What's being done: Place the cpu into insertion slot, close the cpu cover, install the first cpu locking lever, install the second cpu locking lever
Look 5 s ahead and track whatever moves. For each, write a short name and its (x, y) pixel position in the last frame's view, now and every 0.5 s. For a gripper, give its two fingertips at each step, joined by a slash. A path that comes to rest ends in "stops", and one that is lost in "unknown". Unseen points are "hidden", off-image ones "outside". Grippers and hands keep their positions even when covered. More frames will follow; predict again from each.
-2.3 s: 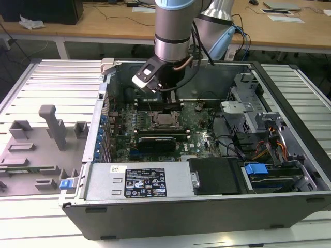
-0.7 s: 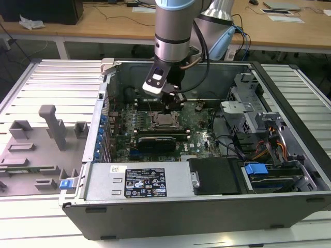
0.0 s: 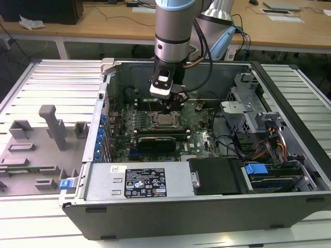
gripper: (166, 113)/(166, 112) (166, 113)/(166, 113) (166, 113)/(166, 113) (166, 113)/(166, 113) (166, 113)/(166, 113) (166, 113)/(165, 113) (167, 113)/(166, 113) (167, 114)/(167, 114) (166, 116)/(166, 116) (162, 117)/(162, 117) (158, 118)/(158, 118)

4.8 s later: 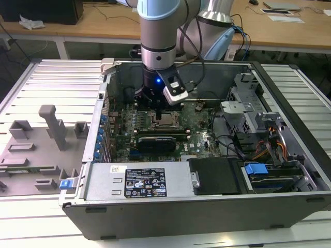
gripper: (159, 118)/(159, 118) (158, 119)/(158, 119) (157, 120)/(156, 120) (156, 121)/(156, 121) (156, 121)/(156, 121) (156, 119)/(156, 119) (160, 118)/(160, 118) (166, 118)/(165, 118) (166, 116)/(166, 116) (166, 111)/(166, 111) (166, 111)/(166, 111)

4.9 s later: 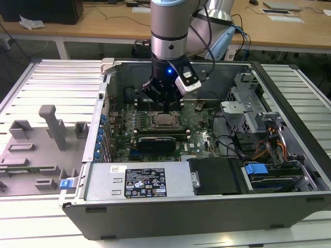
metal cpu locking lever: (149, 106) (149, 106) (149, 106) (149, 106) (149, 106) (149, 106) (149, 106) (149, 106) (149, 106) (149, 106) (158, 106)
gripper: (166, 111)/(166, 111) (166, 111)/(166, 111) (166, 111)/(166, 111) (160, 111)/(160, 111) (154, 111)/(154, 111) (149, 111)/(149, 111) (145, 109)/(145, 109) (142, 105)/(142, 105) (141, 100)/(141, 100) (143, 100)/(143, 100) (154, 100)/(154, 100)

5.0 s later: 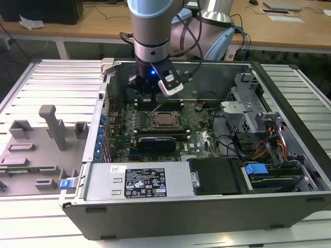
gripper: (154, 100)/(154, 100) (160, 100)/(160, 100) (163, 101)/(163, 101) (163, 102)/(163, 102) (164, 103)/(163, 103) (164, 103)/(164, 103) (165, 103)/(164, 103) (165, 103)/(165, 103) (165, 104)/(165, 104) (166, 104)/(166, 104) (168, 104)/(168, 104)

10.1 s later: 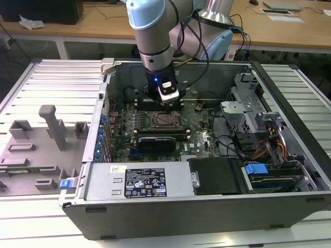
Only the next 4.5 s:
gripper: (169, 110)/(169, 110) (169, 110)/(169, 110) (169, 110)/(169, 110) (169, 110)/(169, 110) (169, 110)/(169, 110) (170, 108)/(169, 108) (170, 105)/(170, 105) (170, 103)/(170, 103) (164, 105)/(164, 105) (165, 108)/(164, 108)

